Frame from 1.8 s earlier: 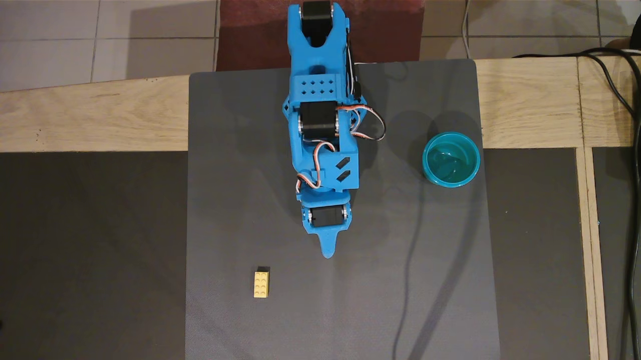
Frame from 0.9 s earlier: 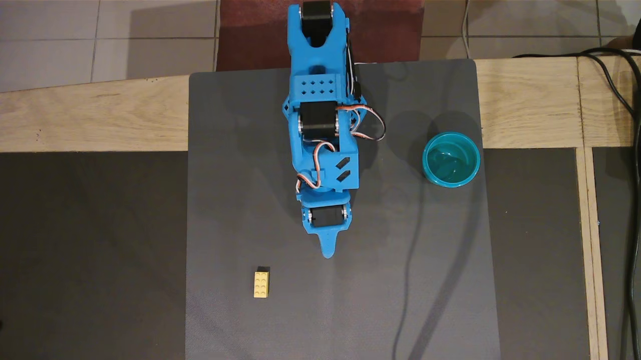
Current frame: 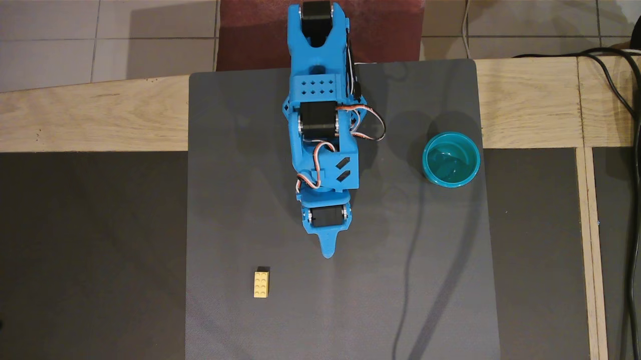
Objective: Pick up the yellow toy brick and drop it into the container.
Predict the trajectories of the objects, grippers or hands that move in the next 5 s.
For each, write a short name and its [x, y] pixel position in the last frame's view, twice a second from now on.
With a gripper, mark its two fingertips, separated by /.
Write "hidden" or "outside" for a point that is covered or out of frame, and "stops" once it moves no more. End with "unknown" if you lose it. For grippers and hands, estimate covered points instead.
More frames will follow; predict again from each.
blue robot gripper: [327, 256]/[327, 251] [340, 252]/[339, 247] [330, 283]/[327, 278] [313, 292]/[308, 288] [283, 282]/[278, 279] [265, 279]/[257, 277] [271, 282]/[248, 276] [282, 284]/[247, 276] [276, 283]/[242, 277] [273, 276]/[241, 272] [273, 276]/[240, 273]

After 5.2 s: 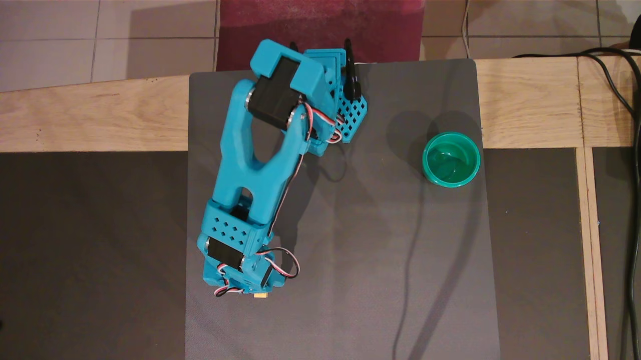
yellow toy brick: [261, 284] [247, 284] hidden hidden [511, 189] [501, 173] [470, 158] [455, 155] [453, 154] [453, 152] [445, 168]
blue robot gripper: [273, 279]/[239, 276] [265, 285]/[248, 283] [287, 300]/[271, 298] [366, 292]/[350, 293] [475, 219]/[458, 224] [507, 164]/[490, 169] [477, 148]/[460, 152] [462, 145]/[445, 149] [463, 141]/[444, 146] [467, 136]/[446, 141] [474, 142]/[451, 148]

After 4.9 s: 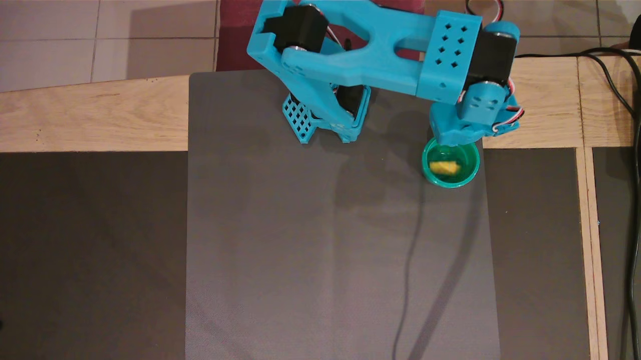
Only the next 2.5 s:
blue robot gripper: [472, 132]/[448, 139] [483, 180]/[467, 184] [348, 247]/[346, 235] [338, 251]/[337, 241] [329, 254]/[328, 246] [322, 257]/[322, 251]

